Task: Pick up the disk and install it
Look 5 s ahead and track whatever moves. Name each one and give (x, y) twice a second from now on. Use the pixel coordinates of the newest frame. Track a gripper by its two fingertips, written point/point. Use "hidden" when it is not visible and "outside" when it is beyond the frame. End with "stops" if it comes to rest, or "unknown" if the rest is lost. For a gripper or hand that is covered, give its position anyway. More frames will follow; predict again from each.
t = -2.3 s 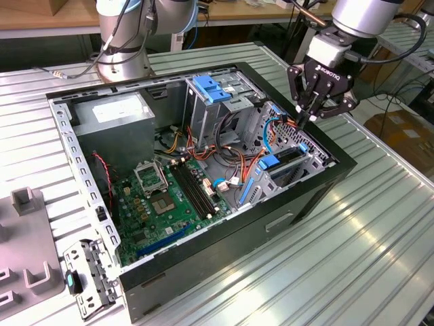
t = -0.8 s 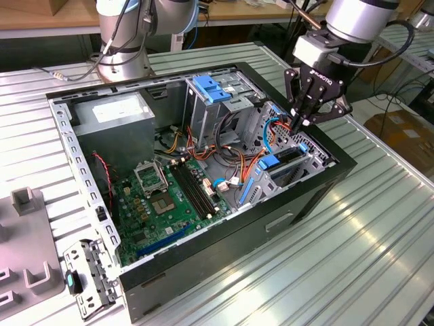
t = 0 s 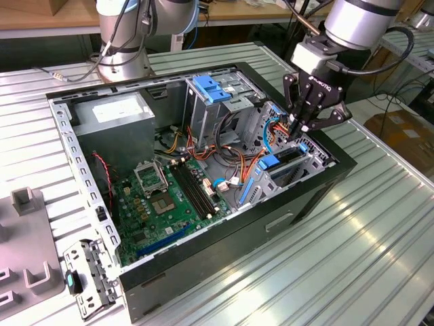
gripper: (295, 132)/(298, 134) (293, 135)/(296, 137) (294, 138)/(297, 141) (294, 139)/(296, 142) (294, 140)/(296, 142) (294, 141)/(296, 143) stops

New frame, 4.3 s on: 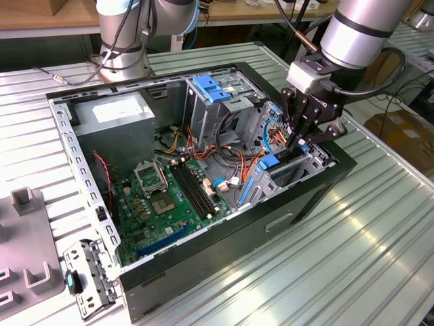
gripper: (292, 145)/(295, 147) (292, 145)/(295, 147) (293, 140)/(298, 145) (296, 142)/(296, 142) (296, 142)/(296, 142) (296, 142)/(296, 142) (294, 142)/(295, 143) (292, 143)/(293, 143) (297, 134)/(297, 135) (298, 126)/(298, 126) (294, 121)/(294, 121)

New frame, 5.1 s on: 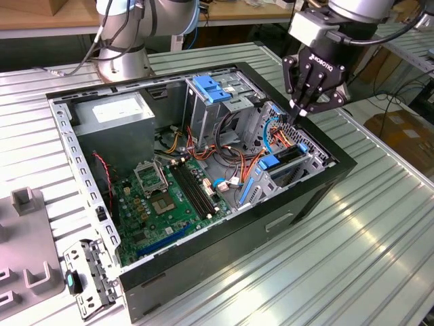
gripper: (293, 119)/(294, 119) (287, 111)/(287, 112) (286, 113)/(286, 113) (284, 113)/(288, 116) (287, 125)/(288, 126) (287, 128)/(290, 131) (285, 129)/(292, 133) (287, 132)/(290, 133) (286, 134)/(289, 136) (287, 138)/(290, 139) (286, 139)/(288, 141)

